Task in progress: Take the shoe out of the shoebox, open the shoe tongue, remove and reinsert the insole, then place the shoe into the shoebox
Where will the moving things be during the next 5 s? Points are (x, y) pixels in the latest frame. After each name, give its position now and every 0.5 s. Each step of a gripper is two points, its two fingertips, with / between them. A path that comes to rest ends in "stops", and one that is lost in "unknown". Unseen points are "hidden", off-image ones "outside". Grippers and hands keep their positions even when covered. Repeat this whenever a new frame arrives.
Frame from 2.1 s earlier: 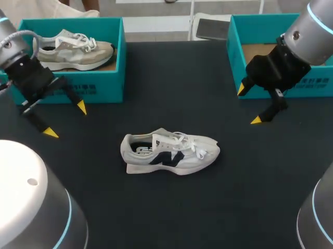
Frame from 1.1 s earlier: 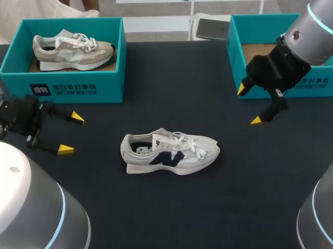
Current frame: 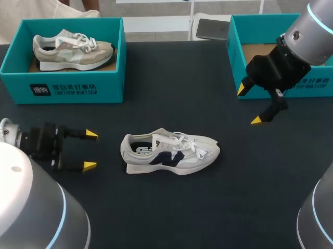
robot's left gripper: (97, 141)/(96, 165) (106, 144)/(106, 168) (124, 145)/(124, 169) (133, 143)/(134, 167) (142, 144)/(141, 168) (145, 147)/(145, 171) stops
robot's right gripper: (253, 125)/(241, 99) (253, 125)/(241, 99) (253, 125)/(241, 99) (253, 125)/(241, 99) (253, 125)/(241, 99) (253, 125)/(241, 99) (253, 125)/(241, 99) (252, 124)/(240, 98) (211, 119)/(215, 95) (199, 113)/(211, 91) (186, 111)/(209, 99)

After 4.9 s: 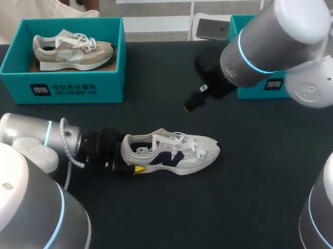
robot's right gripper: (188, 111)/(210, 97) (171, 117)/(198, 107) (164, 120)/(193, 114) (151, 135)/(181, 134) (146, 143)/(174, 140) (153, 150)/(181, 144) (156, 154)/(182, 146) (166, 151)/(190, 140) (174, 140)/(185, 136) (188, 136)/(189, 136) (202, 140)/(202, 140)

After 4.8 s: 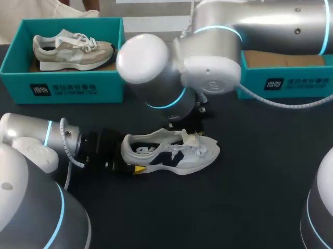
robot's right gripper: (198, 136)/(199, 135) (201, 148)/(209, 147) (193, 136)/(220, 131) (164, 108)/(191, 95) (145, 111)/(154, 102) (148, 107)/(148, 107) (157, 124)/(157, 124) (160, 141)/(160, 141) (158, 149)/(159, 148) (159, 153)/(160, 145) (157, 157)/(157, 156)

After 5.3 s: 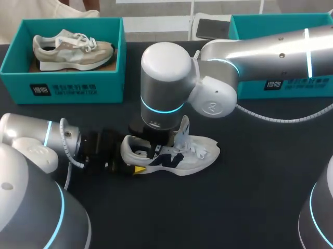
black insole: (169, 154) (168, 151) (166, 145) (161, 141) (154, 139) (149, 139) (148, 139) (147, 139) (145, 136) (141, 126) (137, 114)
robot's right gripper: (157, 157)/(157, 157) (159, 147)/(159, 146) (167, 139)/(167, 139) (157, 135)/(157, 135) (151, 130)/(151, 130) (140, 132)/(140, 129) (145, 139)/(144, 127) (136, 140)/(135, 132) (132, 140)/(131, 139) (122, 117)/(122, 116) (122, 113)/(122, 113)

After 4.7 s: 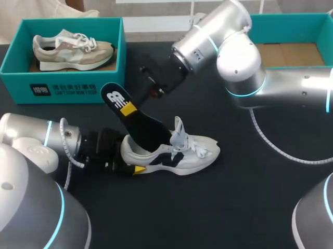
black insole: (139, 121) (136, 109) (144, 92) (153, 83) (169, 83) (185, 87) (190, 95) (190, 105) stops
robot's left gripper: (145, 148)/(145, 170) (145, 148)/(145, 170) (145, 148)/(145, 170) (145, 148)/(145, 170) (145, 148)/(145, 170) (145, 148)/(145, 170) (145, 148)/(145, 170) (145, 148)/(145, 170) (145, 148)/(145, 170) (140, 146)/(138, 170) (134, 140)/(132, 164)
robot's right gripper: (123, 116)/(123, 115) (119, 101)/(119, 101) (126, 72)/(126, 72) (140, 69)/(140, 69) (155, 63)/(155, 64) (175, 60)/(175, 60) (176, 74)/(176, 74) (178, 81)/(178, 82) stops

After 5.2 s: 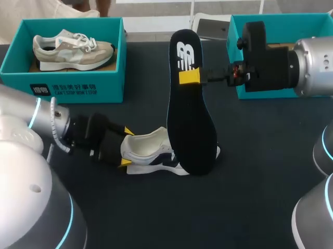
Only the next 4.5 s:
white sneaker with black logo: (170, 153) (170, 153) (170, 153) (170, 153) (170, 153) (170, 153) (170, 152) (169, 152) (162, 146) (158, 141)
robot's left gripper: (132, 140)/(130, 164) (129, 133)/(129, 157) (130, 131)/(131, 156) (131, 128)/(132, 152) (141, 123)/(142, 147) (162, 127)/(163, 149) (164, 132)/(165, 149) (164, 143)/(164, 144) (162, 137)/(161, 138) (161, 134)/(160, 134)

